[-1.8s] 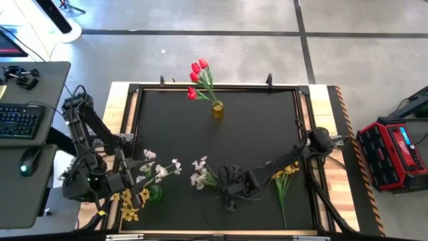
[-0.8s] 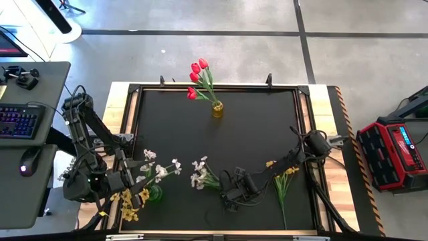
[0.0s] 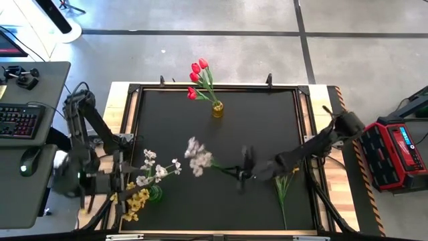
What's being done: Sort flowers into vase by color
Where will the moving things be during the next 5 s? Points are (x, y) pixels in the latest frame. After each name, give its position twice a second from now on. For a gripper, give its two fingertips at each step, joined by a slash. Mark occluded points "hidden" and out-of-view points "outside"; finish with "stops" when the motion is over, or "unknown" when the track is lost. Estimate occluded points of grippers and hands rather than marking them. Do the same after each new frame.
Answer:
pale pink flower bunch: (209, 162) (220, 164) (231, 165) (235, 160) (233, 155) (231, 152) (231, 152) (228, 151) (227, 152) (224, 154) (197, 140)
left gripper: (142, 168)/(142, 187) (170, 165)/(170, 184) (199, 162)/(197, 181) (214, 159)/(212, 177) (219, 157)/(215, 175) (221, 152)/(217, 170) (221, 151)/(217, 169) (224, 153)/(221, 168) (221, 159)/(220, 164) (220, 161)/(219, 163) (198, 153)/(197, 155)
right gripper: (223, 169)/(223, 171) (226, 170)/(226, 172) (229, 171)/(230, 173) (230, 168)/(231, 170) (229, 163)/(229, 165) (228, 161)/(229, 163) (227, 161)/(228, 163) (226, 160)/(227, 162) (227, 161)/(227, 163) (225, 154)/(228, 169) (227, 157)/(231, 174)

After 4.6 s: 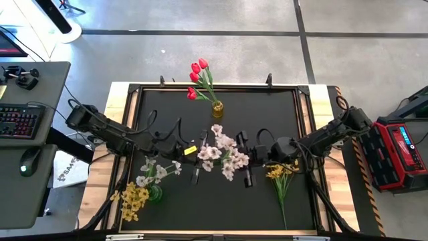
pale pink flower bunch: (223, 154) (190, 137) (156, 120) (131, 120) (117, 146) (116, 161) (133, 161) (142, 170) (144, 171) (132, 177) (134, 175)
white flower sprig: (156, 173) (156, 173) (156, 173) (156, 173) (156, 173) (158, 172) (162, 172) (161, 176) (157, 172) (147, 171) (152, 170)
yellow flower bunch: (133, 200) (133, 200) (133, 200) (133, 200) (133, 200) (136, 198) (139, 194) (134, 199) (137, 202) (127, 210) (136, 201)
left gripper: (220, 161)/(219, 163) (192, 151)/(192, 153) (164, 141)/(164, 143) (143, 144)/(143, 146) (132, 168)/(132, 170) (131, 181)/(130, 183) (141, 179)/(141, 181) (142, 186)/(142, 188) (143, 186)/(142, 188) (136, 187)/(135, 189) (138, 185)/(137, 187)
right gripper: (225, 153)/(228, 171) (228, 158)/(231, 175) (231, 163)/(234, 178) (234, 168)/(237, 183) (236, 172)/(241, 187) (238, 175)/(243, 190) (238, 174)/(243, 189) (238, 173)/(243, 189) (237, 171)/(240, 186) (235, 168)/(238, 184) (234, 167)/(236, 182)

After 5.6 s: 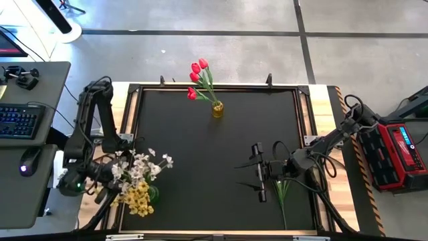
left gripper: (136, 186)/(136, 188) (136, 183)/(135, 185) (140, 173)/(131, 187) (136, 170)/(126, 185) (130, 167)/(120, 181) (131, 159)/(123, 173) (132, 145)/(127, 159) (133, 128)/(130, 139) (141, 147)/(137, 153) (136, 154)/(134, 158) (145, 158)/(142, 163)

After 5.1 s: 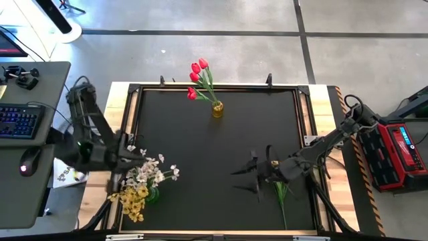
yellow flower bunch with long stem: (282, 185) (282, 185) (282, 185) (282, 185) (264, 182) (247, 194) (236, 215) (223, 195) (224, 195) (217, 183) (169, 196)
left gripper: (147, 159)/(144, 165) (190, 162)/(188, 165) (203, 161)/(201, 163) (201, 160)/(200, 162) (201, 160)/(200, 162) (209, 172)/(205, 176) (223, 192)/(215, 199) (223, 185)/(215, 198) (220, 189)/(219, 192) (209, 181)/(208, 183) (161, 193)/(161, 195)
right gripper: (231, 174)/(233, 187) (253, 185)/(253, 195) (280, 197)/(285, 205) (278, 203)/(285, 205) (270, 200)/(271, 202) (252, 200)/(252, 203) (233, 205)/(233, 207) (224, 191)/(224, 193) (224, 190)/(224, 193) (231, 183)/(231, 199) (226, 186)/(228, 201)

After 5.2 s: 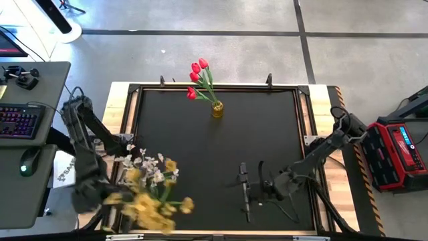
yellow flower bunch with long stem: (150, 201) (185, 189) (214, 179) (218, 176) (219, 174) (220, 175) (212, 183) (204, 191) (198, 197) (199, 195) (202, 186)
left gripper: (142, 197)/(142, 199) (178, 189)/(177, 191) (207, 182)/(207, 184) (211, 179)/(210, 183) (210, 176)/(208, 187) (212, 177)/(206, 191) (206, 183)/(202, 193) (200, 190)/(198, 196) (196, 195)/(195, 197) (197, 194)/(197, 196) (201, 187)/(200, 189)
right gripper: (225, 187)/(227, 202) (218, 181)/(220, 196) (212, 177)/(215, 189) (213, 181)/(214, 183) (213, 181)/(214, 183) (214, 181)/(215, 183) (220, 185)/(222, 192) (225, 189)/(229, 201) (226, 190)/(229, 206) (208, 180)/(210, 196) (204, 177)/(207, 192)

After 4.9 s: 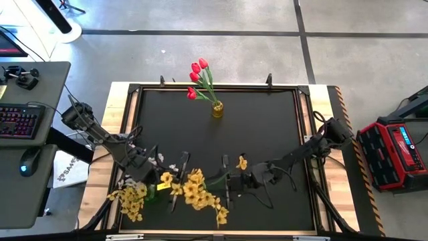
yellow flower bunch with long stem: (201, 188) (204, 179) (195, 174) (199, 177) (200, 180) (198, 181) (197, 183) (203, 182) (209, 180) stops
left gripper: (201, 188)/(200, 190) (203, 182)/(203, 184) (197, 183)/(197, 185) (199, 186)/(198, 188) (203, 185)/(202, 187) (204, 184)/(203, 186) (202, 182)/(201, 185) (202, 179)/(198, 187) (203, 177)/(195, 188) (207, 178)/(198, 192) (211, 181)/(203, 195)

